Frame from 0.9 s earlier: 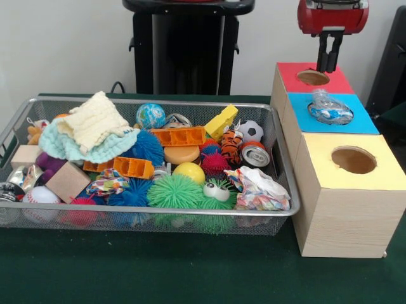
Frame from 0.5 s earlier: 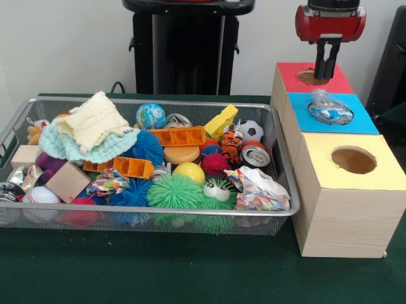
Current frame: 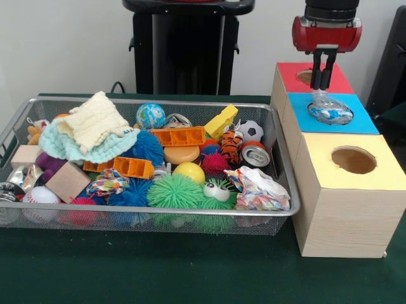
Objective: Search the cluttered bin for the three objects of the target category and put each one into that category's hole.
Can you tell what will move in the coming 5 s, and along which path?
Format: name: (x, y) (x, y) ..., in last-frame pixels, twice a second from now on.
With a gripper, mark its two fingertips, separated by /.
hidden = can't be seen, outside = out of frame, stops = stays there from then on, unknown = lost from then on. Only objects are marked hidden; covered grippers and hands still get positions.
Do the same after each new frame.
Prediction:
gripper: (316, 88)/(316, 88) (315, 91)/(315, 91) (321, 91)/(321, 91) (322, 90)/(322, 90) (321, 91)/(321, 91) (318, 84)/(318, 84) (321, 76)/(321, 76) (330, 75)/(330, 75) (328, 84)/(328, 84) (318, 92)/(318, 92) (314, 96)/(314, 96)

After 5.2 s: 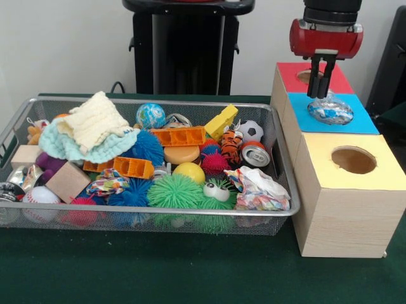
gripper: (313, 97)/(313, 97) (316, 98)/(316, 98) (322, 97)/(322, 97) (328, 96)/(328, 96) (325, 102)/(325, 102) (319, 110)/(319, 110) (317, 113)/(317, 113) (315, 119)/(315, 119) (317, 120)/(317, 120) (318, 115)/(318, 115) (305, 80)/(305, 80)

